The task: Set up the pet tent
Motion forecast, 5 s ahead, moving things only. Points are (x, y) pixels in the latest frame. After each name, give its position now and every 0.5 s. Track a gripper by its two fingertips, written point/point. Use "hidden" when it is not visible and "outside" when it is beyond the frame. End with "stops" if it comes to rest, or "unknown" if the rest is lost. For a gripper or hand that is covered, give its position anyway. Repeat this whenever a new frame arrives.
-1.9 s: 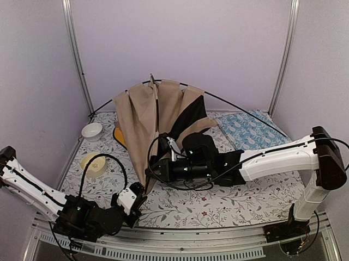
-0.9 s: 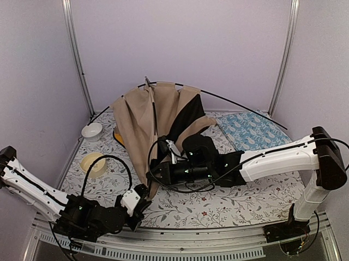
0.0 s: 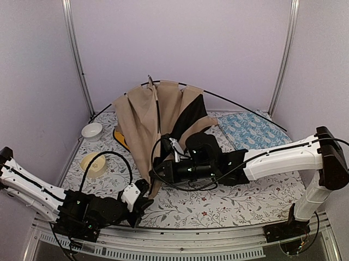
beige fabric pet tent with black poles: (162, 128) (159, 127) (160, 128) (165, 133) (166, 138) (168, 135) (174, 116) (160, 96) (155, 82) (158, 83) (161, 85)
robot's left gripper: (153, 203)/(153, 203) (151, 201)/(151, 201) (149, 201)/(149, 201) (142, 187)/(153, 198) (133, 144)/(149, 146) (154, 120)/(168, 121) (167, 84)/(168, 84) (142, 66)/(142, 66) (133, 57)/(133, 57) (138, 60)/(138, 60) (138, 58)/(138, 58)
robot's right gripper: (151, 171)/(152, 171) (147, 170)/(148, 170) (145, 174)/(146, 174) (146, 178)/(152, 177) (162, 174)/(179, 168) (206, 134)/(222, 134) (222, 92)/(238, 91) (226, 83)/(239, 78) (216, 152)/(224, 143) (222, 179)/(228, 171) (218, 188)/(225, 181)

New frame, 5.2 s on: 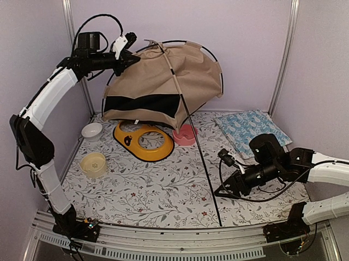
beige fabric pet tent with black poles: (162, 86) (163, 86) (166, 84) (175, 78) (136, 103) (126, 116) (136, 119) stops
robot's left gripper: (138, 58)/(139, 59) (139, 59)/(140, 59) (141, 58)/(141, 59) (150, 58)/(160, 67) (126, 75)/(150, 80) (97, 39)/(120, 34) (134, 98)/(151, 100) (151, 147)/(167, 146) (143, 148)/(158, 146) (139, 147)/(151, 148) (138, 143)/(149, 143)
robot's right gripper: (215, 194)/(220, 189) (213, 198)/(217, 194) (213, 200)/(214, 199) (205, 193)/(205, 193) (201, 189)/(201, 188) (205, 184)/(206, 184) (203, 174)/(203, 174) (197, 173)/(197, 173) (190, 176)/(190, 176) (173, 193)/(173, 193) (170, 194)/(170, 194)

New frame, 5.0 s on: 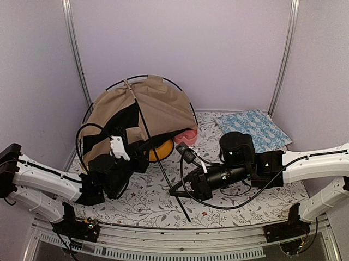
beige fabric pet tent with black poles: (138, 119) (138, 119) (138, 120) (142, 129) (138, 138) stops
robot's left gripper: (138, 143)/(149, 143) (138, 139)/(147, 138) (146, 141)/(146, 141) (166, 178)/(166, 178) (163, 213)/(163, 213) (156, 209)/(156, 209) (157, 207)/(157, 207) (154, 207)/(154, 207) (153, 206)/(153, 206) (153, 205)/(153, 205) (151, 204)/(151, 204)
robot's right gripper: (170, 194)/(170, 194) (169, 196)/(169, 195) (169, 196)/(169, 196) (166, 196)/(166, 196) (148, 173)/(148, 173) (144, 164)/(144, 164) (146, 161)/(146, 161) (146, 162)/(147, 162) (144, 166)/(144, 166) stops

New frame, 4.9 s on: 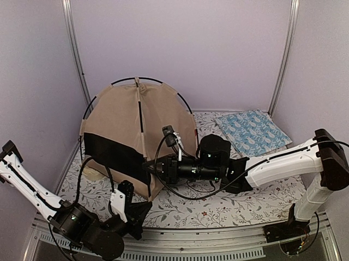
beige fabric pet tent with black poles: (139, 137) (144, 145) (148, 151) (148, 151) (148, 151) (149, 145) (169, 109) (191, 115) (197, 123) (195, 128) (196, 127)
robot's left gripper: (151, 204)/(151, 204) (147, 197)/(153, 200) (113, 137)/(127, 136) (111, 83)/(129, 83) (134, 91)/(144, 96) (148, 94)/(149, 94) (149, 50)/(150, 50) (180, 68)/(182, 68) (180, 63)/(194, 62) (151, 63)/(168, 62) (134, 89)/(150, 89)
robot's right gripper: (144, 165)/(144, 165) (155, 186)/(155, 186) (172, 192)/(179, 186) (185, 169)/(196, 163) (199, 146)/(206, 140) (195, 141)/(204, 134) (203, 99)/(217, 95) (195, 98)/(210, 97) (177, 123)/(199, 121) (173, 132)/(195, 131) (171, 139)/(185, 138)

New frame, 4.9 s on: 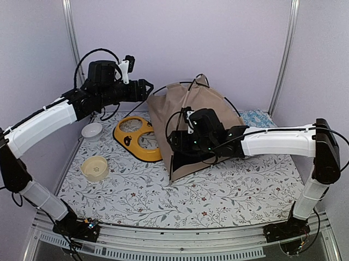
beige fabric pet tent with black poles: (195, 128) (200, 115) (199, 99) (186, 92) (175, 101) (178, 107) (180, 113) (184, 117) (188, 115) (193, 108) (197, 99)
robot's left gripper: (137, 87)/(152, 87) (132, 83)/(147, 86) (128, 71)/(142, 77) (123, 74)/(134, 83) (130, 88)/(138, 97) (130, 103)/(137, 112) (129, 110)/(135, 119) (136, 128)/(141, 136) (153, 134)/(154, 135) (178, 110)/(179, 110) (192, 103)/(192, 103)
robot's right gripper: (168, 140)/(186, 139) (195, 123)/(196, 123) (210, 107)/(210, 106) (212, 110)/(213, 109) (218, 111)/(219, 110) (223, 109)/(224, 108) (224, 108)/(224, 107) (225, 109)/(226, 108) (220, 100)/(235, 90) (198, 123)/(208, 112) (181, 167)/(185, 164)

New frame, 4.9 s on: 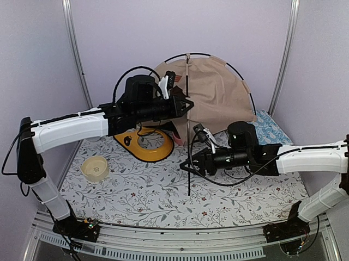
beige fabric pet tent with black poles: (197, 98) (197, 102) (194, 106) (191, 104) (190, 104) (190, 104) (190, 103) (189, 102) (187, 105) stops
robot's left gripper: (191, 104)/(192, 104) (193, 102)/(193, 102) (172, 106)/(183, 107) (160, 146)/(167, 150) (170, 141)/(175, 145) (174, 135)/(178, 139) (175, 136)/(178, 139) (177, 138)/(177, 138) (169, 155)/(169, 155) (166, 156)/(166, 156) (166, 157)/(166, 157)
robot's right gripper: (181, 166)/(187, 161) (181, 171)/(182, 170) (183, 164)/(183, 164) (177, 150)/(177, 150) (176, 149)/(177, 149) (176, 149)/(177, 149) (176, 148)/(177, 148) (175, 144)/(175, 144) (173, 127)/(173, 127) (172, 121)/(172, 122) (173, 119)/(173, 119)

